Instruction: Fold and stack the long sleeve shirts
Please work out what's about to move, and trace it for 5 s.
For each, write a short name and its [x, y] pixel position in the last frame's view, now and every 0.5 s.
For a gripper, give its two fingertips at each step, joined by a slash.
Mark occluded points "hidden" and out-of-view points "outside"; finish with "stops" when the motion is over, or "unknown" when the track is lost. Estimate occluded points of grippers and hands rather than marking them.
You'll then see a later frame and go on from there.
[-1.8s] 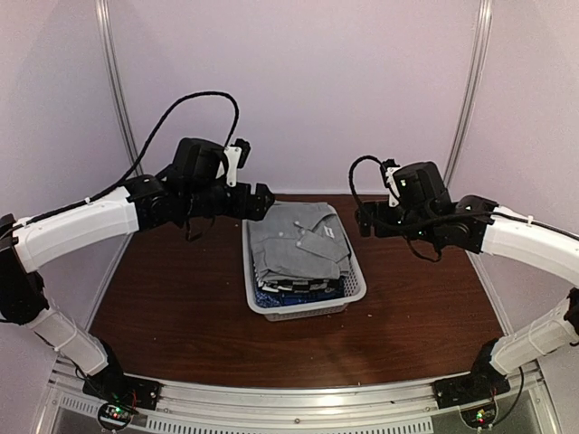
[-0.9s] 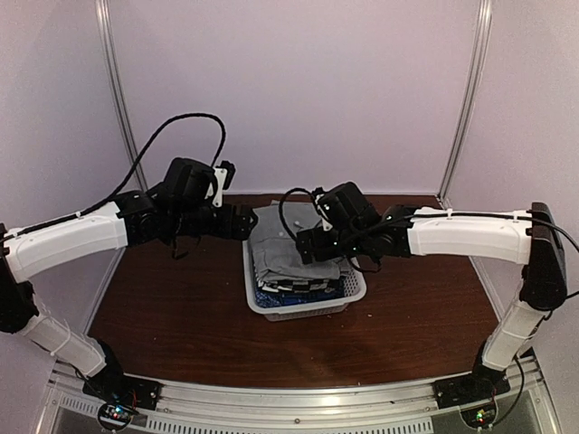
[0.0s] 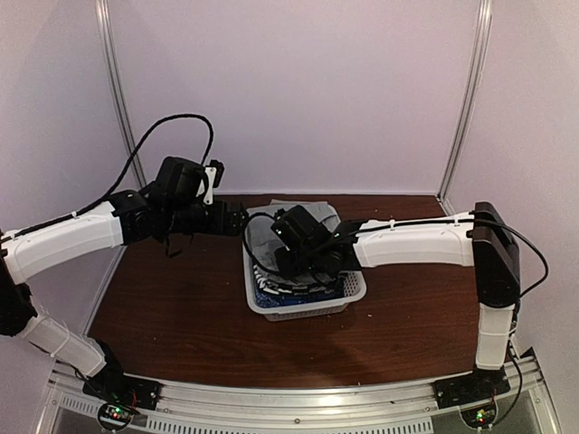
grey long sleeve shirt: [299, 240] [309, 230] [364, 212] [429, 194] [440, 214] [441, 216] [443, 217] [448, 215] [446, 220] [438, 224] [437, 225]
white laundry basket with folded shirts: [302, 265] [302, 265] [302, 265] [302, 265] [302, 265] [302, 265] [302, 265] [301, 265] [269, 248] [237, 231] [229, 226]
robot's left gripper: [213, 214]/[247, 216] [220, 216]/[253, 219] [253, 225]/[283, 231] [345, 248]/[374, 261] [390, 288]/[419, 302] [374, 272]/[405, 280] [369, 269]/[399, 282] [388, 304]/[415, 324] [340, 295]/[370, 305] [285, 253]/[314, 250] [302, 224]/[329, 224]
robot's right gripper: [283, 260]/[295, 256] [298, 232]/[299, 232] [368, 160]/[369, 160] [433, 158]/[434, 158] [458, 179]/[459, 179] [460, 182]/[461, 182] [460, 183]/[461, 183] [463, 180]/[464, 181] [463, 184]/[464, 184] [452, 188]/[453, 189] [451, 190]/[451, 190]

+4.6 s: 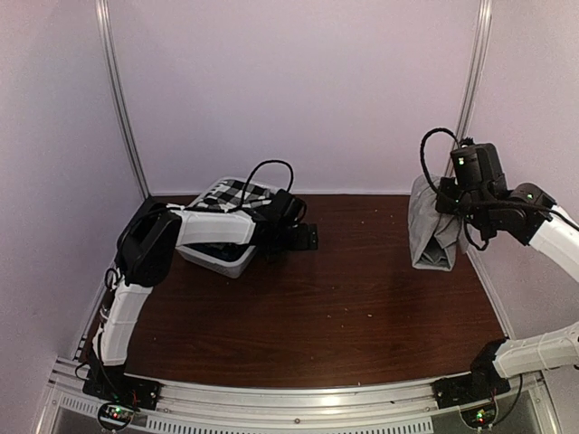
grey long sleeve shirt: [435, 224] [438, 225] [433, 234] [418, 246] [375, 279] [372, 279] [372, 278] [372, 278] [371, 278] [363, 267] [350, 263]
white laundry basket with folded shirts: [231, 227] [228, 226] [176, 220] [151, 218] stops
robot's left gripper: [290, 243]/[318, 241] [293, 224]/[319, 224] [234, 220]/[259, 219] [217, 208]/[240, 207] [252, 204]/[276, 206] [273, 239]/[298, 244] [285, 247]/[311, 253] [285, 247]/[310, 253] [285, 247]/[310, 253] [273, 242]/[299, 247] [256, 251]/[283, 252]
robot's right gripper: [450, 189]/[451, 189] [453, 191]/[453, 191] [449, 201]/[449, 201] [427, 212]/[428, 212] [325, 263]/[353, 252] [393, 269]/[416, 270] [405, 272]/[421, 278] [402, 276]/[414, 280] [405, 273]/[405, 273] [346, 208]/[346, 208] [283, 202]/[299, 206]

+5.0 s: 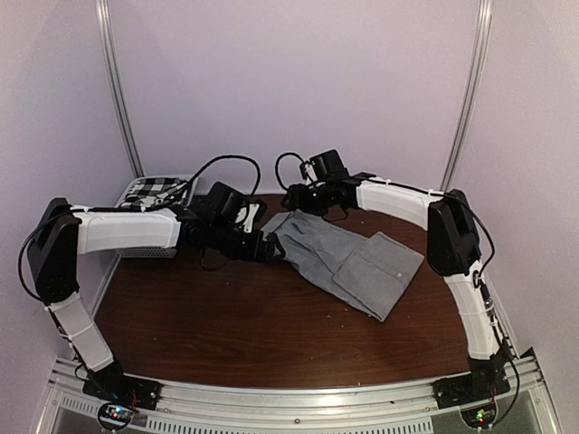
grey long sleeve shirt: [348, 262] [348, 260] [338, 263] [330, 266] [323, 271] [319, 274] [319, 274] [319, 274] [319, 275] [319, 287] [323, 312]
robot's left gripper: [257, 253]/[284, 255] [261, 261]/[287, 258] [263, 251]/[280, 248] [263, 228]/[278, 226] [251, 213]/[273, 211] [268, 254]/[290, 256] [278, 272]/[296, 274] [285, 280]/[293, 281] [295, 275]/[295, 275] [290, 350]/[290, 350] [271, 345]/[282, 355]
robot's right gripper: [284, 203]/[302, 206] [351, 235]/[373, 234] [370, 281]/[387, 278] [292, 309]/[308, 305] [332, 265]/[351, 265] [360, 269]/[379, 270] [359, 275]/[376, 277] [362, 278]/[371, 278] [364, 273]/[364, 273] [356, 328]/[356, 328] [370, 339]/[386, 335]

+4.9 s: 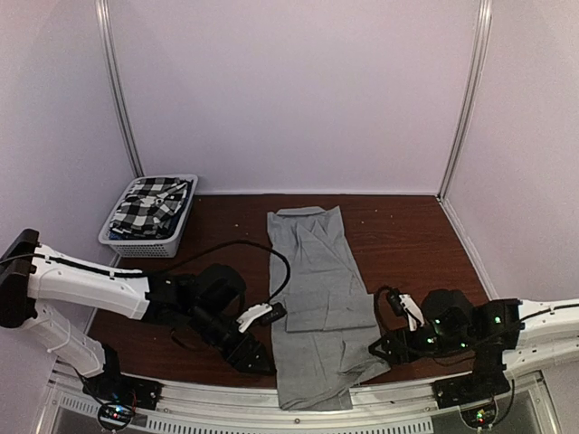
grey long sleeve shirt: [322, 311] [325, 314] [325, 315] [325, 315] [325, 315] [325, 314] [323, 312] [322, 308] [321, 296] [319, 282] [319, 285]
robot's left gripper: [265, 363]/[275, 372] [282, 304]/[300, 311] [283, 308]/[303, 314] [294, 303]/[306, 306] [302, 300]/[303, 301] [301, 302]/[301, 302] [299, 300]/[299, 300] [280, 270]/[280, 270] [209, 186]/[209, 186] [166, 154]/[166, 154] [149, 137]/[149, 137]
robot's right gripper: [370, 351]/[382, 347] [363, 306]/[384, 303] [354, 296]/[376, 293] [351, 294]/[373, 290] [331, 295]/[354, 290] [326, 309]/[347, 304] [334, 304]/[341, 303] [347, 284]/[350, 283] [407, 205]/[408, 205] [452, 168]/[454, 169] [475, 153]/[476, 154]

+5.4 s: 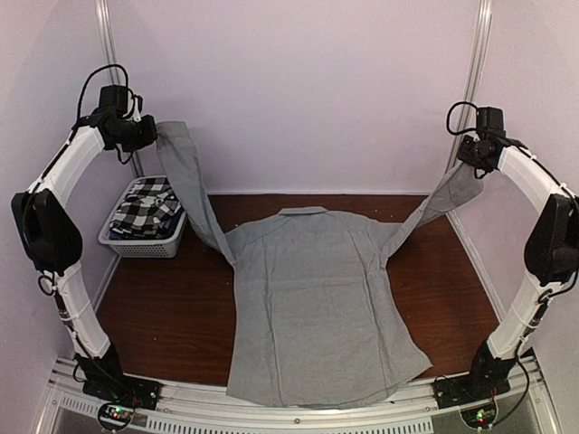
grey long sleeve shirt: [320, 290] [320, 300] [319, 303] [319, 305] [307, 286] stops
robot's left gripper: [157, 137]/[157, 137] [202, 195]/[202, 195] [226, 249]/[226, 249] [228, 260]/[228, 260] [219, 236]/[219, 236] [216, 234]/[217, 233] [204, 216]/[221, 214] [214, 206]/[236, 205] [220, 210]/[242, 210] [221, 213]/[242, 212] [224, 215]/[245, 214]
robot's right gripper: [470, 155]/[471, 155] [444, 193]/[447, 194] [407, 236]/[411, 237] [385, 259]/[389, 259] [383, 246]/[387, 246] [413, 241]/[418, 242] [443, 222]/[448, 223] [423, 203]/[428, 203] [459, 185]/[465, 186] [468, 159]/[475, 160] [410, 159]/[418, 158]

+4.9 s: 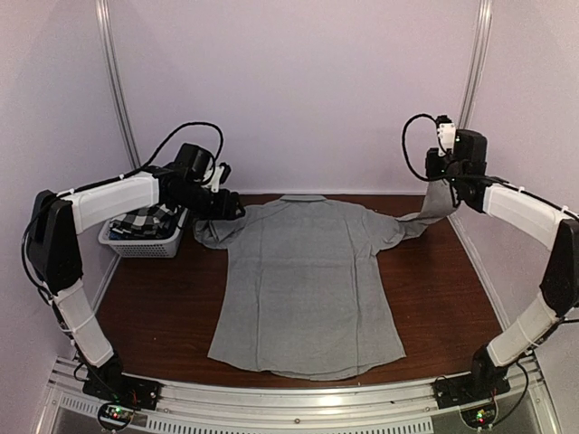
robot's left gripper: [224, 215]/[245, 214] [227, 220]/[248, 220] [231, 221]/[251, 221] [232, 221]/[252, 220] [235, 222]/[255, 221] [260, 227]/[278, 228] [301, 222]/[317, 225] [323, 212]/[337, 221] [325, 219]/[339, 228] [326, 219]/[341, 226] [333, 224]/[342, 227]
robot's right gripper: [427, 153]/[435, 152] [365, 203]/[377, 201] [432, 220]/[450, 229] [435, 211]/[451, 221] [431, 223]/[439, 227] [431, 213]/[431, 213] [387, 192]/[387, 192] [356, 196]/[356, 196] [351, 203]/[351, 203] stops

